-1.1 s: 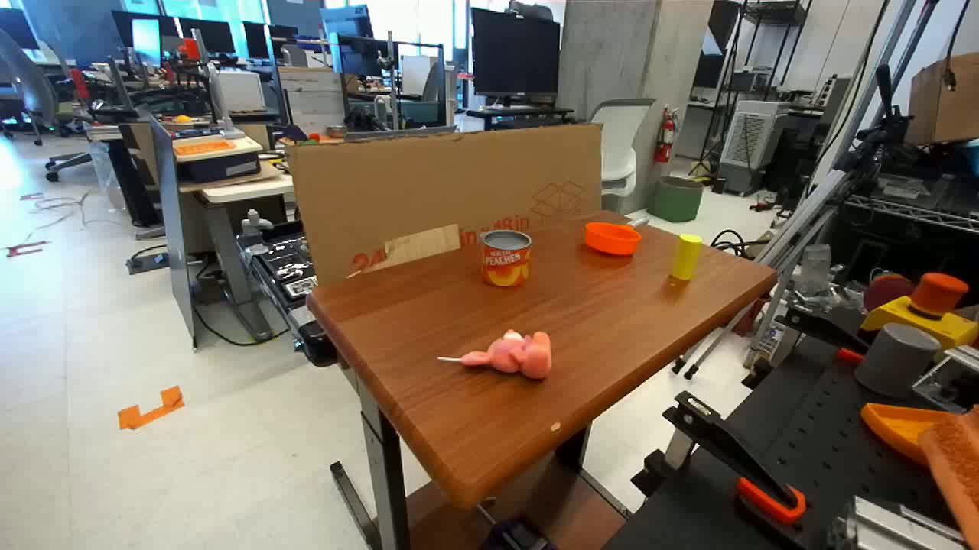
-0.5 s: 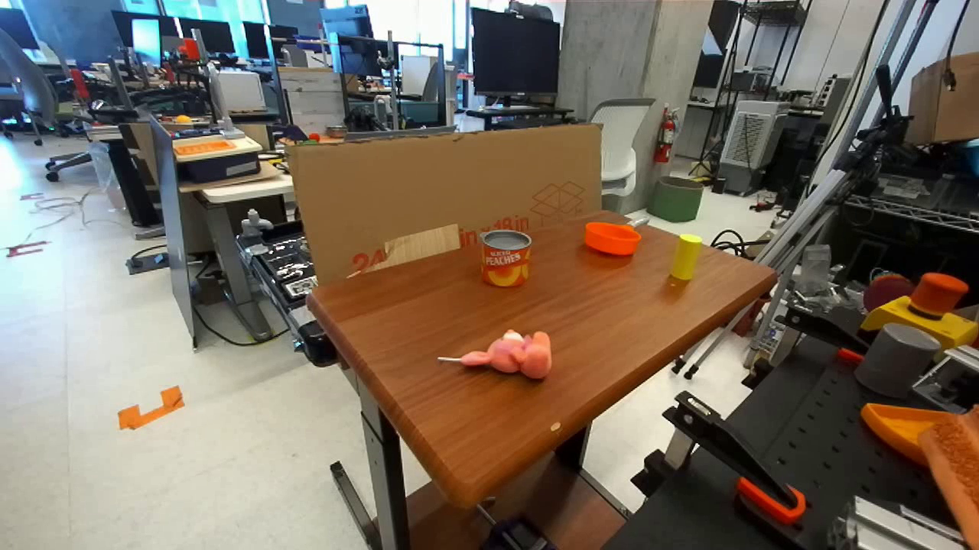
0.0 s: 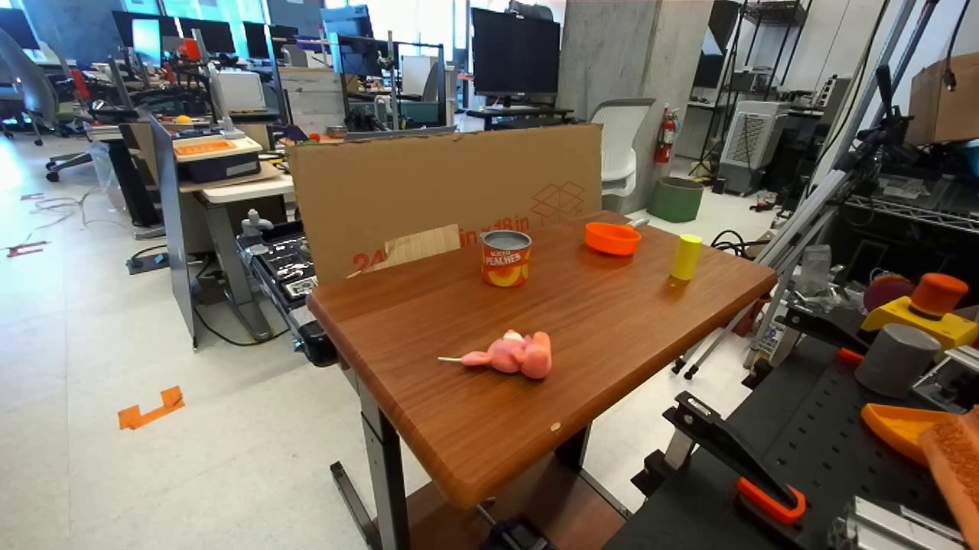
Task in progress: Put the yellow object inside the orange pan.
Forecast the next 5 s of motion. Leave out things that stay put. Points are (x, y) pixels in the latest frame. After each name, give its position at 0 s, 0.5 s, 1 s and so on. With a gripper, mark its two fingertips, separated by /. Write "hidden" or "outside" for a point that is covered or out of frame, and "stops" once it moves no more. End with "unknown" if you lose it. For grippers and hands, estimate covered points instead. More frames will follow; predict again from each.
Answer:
yellow cylinder: (685, 257) (685, 257) (685, 257) (685, 257) (685, 257) (687, 256) (686, 242) (649, 199) (610, 177) (615, 212) (614, 223)
gripper: outside (712, 80)/(649, 75) (712, 181)/(657, 189) (701, 222)/(651, 236) (702, 230)/(653, 247) (704, 241)/(667, 257) (701, 241)/(679, 250) (655, 182)/(630, 185) (620, 171)/(596, 170) (628, 213)/(604, 213) (625, 225)/(601, 226)

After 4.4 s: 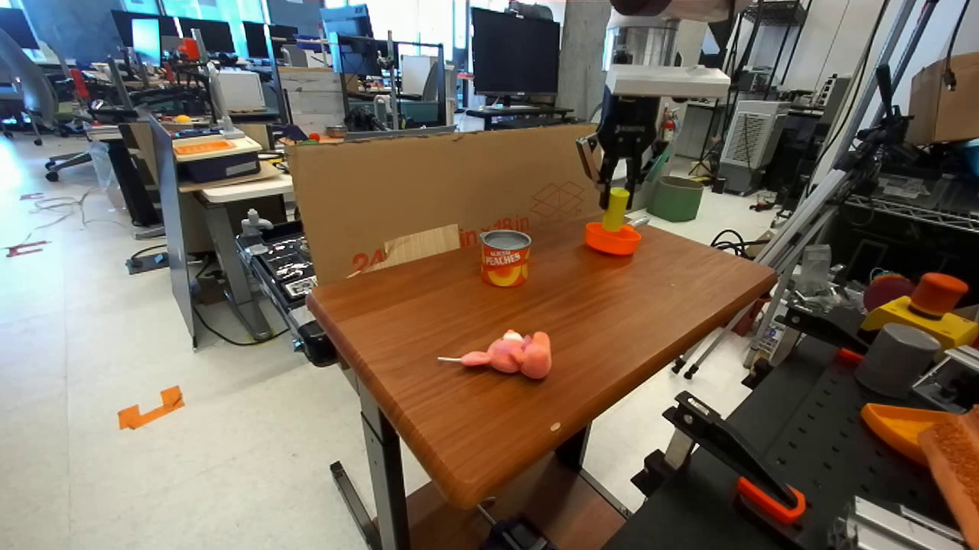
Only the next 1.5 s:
yellow cylinder: (615, 209) (614, 221) (613, 232) (613, 232)
gripper: (628, 207)/(603, 208) (625, 223)/(601, 224) (625, 232)/(600, 232) (631, 216)/(582, 217)

